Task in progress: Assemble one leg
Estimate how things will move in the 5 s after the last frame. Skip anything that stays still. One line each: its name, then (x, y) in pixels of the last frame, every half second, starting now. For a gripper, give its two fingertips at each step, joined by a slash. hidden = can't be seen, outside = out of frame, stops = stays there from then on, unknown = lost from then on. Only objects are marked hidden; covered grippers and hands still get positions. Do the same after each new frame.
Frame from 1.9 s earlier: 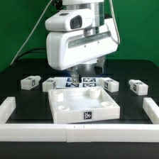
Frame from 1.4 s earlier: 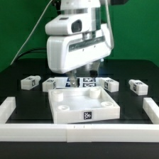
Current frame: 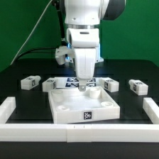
white square tabletop: (83, 106) (83, 106) (83, 106) (83, 106) (83, 105) (83, 105) (93, 108) (109, 112) (117, 114) (120, 114) (120, 114)
gripper: (81, 89)/(79, 81) (78, 91)/(75, 82) (75, 93)/(70, 85) (69, 97)/(65, 88) (67, 94)/(66, 91) (67, 93)/(66, 92) (78, 96)/(78, 95) (101, 100)/(100, 99) (102, 101)/(102, 100) (103, 106)/(101, 97) (103, 104)/(101, 94)

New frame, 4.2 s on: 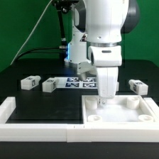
gripper: (103, 104)/(101, 98) (103, 106)/(101, 96) (104, 95)/(104, 87) (106, 87)/(109, 80) (105, 86)/(120, 81) (125, 83)/(144, 80) (129, 84)/(147, 80) (127, 82)/(145, 79) (128, 84)/(146, 81) (129, 86)/(146, 83) (133, 85)/(141, 84)

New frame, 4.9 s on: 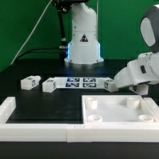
white table leg: (139, 87) (138, 79) (137, 70) (140, 71) (135, 69) (139, 67) (141, 69) (143, 73) (141, 76) (143, 85) (149, 92)
gripper: (132, 85)/(142, 84) (133, 85)/(141, 84) (132, 70)/(140, 69) (136, 70)/(144, 69) (129, 69)/(138, 68) (133, 67)/(142, 66) (134, 69)/(144, 68) (134, 73)/(145, 72) (129, 75)/(140, 74) (133, 86)/(144, 84) (138, 94)/(150, 93)

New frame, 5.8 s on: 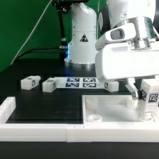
white table leg: (149, 99) (149, 103) stops
gripper: (141, 98)/(152, 97) (140, 103)/(151, 101) (140, 103)/(151, 101) (133, 103)/(158, 100) (133, 86)/(158, 83) (134, 90)/outside (133, 91)/outside (134, 93)/outside (134, 93)/outside (140, 92)/(155, 89) (142, 92)/(154, 89)

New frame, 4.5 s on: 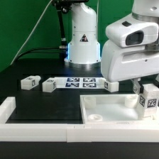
white table leg: (149, 103) (148, 103) (148, 103) (148, 103) (146, 102) (145, 102) (146, 102) (148, 102) (147, 102) (147, 103) (146, 103)
gripper: (140, 92)/(155, 89) (142, 92)/(154, 89) (143, 90)/(157, 91) (147, 89)/(158, 94) (143, 88)/outside (135, 92)/outside (135, 97)/outside (140, 97)/(158, 90) (142, 96)/(153, 92) (140, 95)/(154, 95) (142, 95)/(154, 98)

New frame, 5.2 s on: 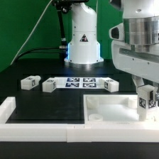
gripper: (143, 94)/(154, 98) (142, 93)/(157, 99) (136, 94)/outside (136, 97)/outside (141, 97)/(157, 94) (142, 96)/(156, 95) (141, 96)/(155, 97) (142, 95)/(151, 99) (140, 94)/(153, 100) (133, 95)/outside (136, 100)/outside

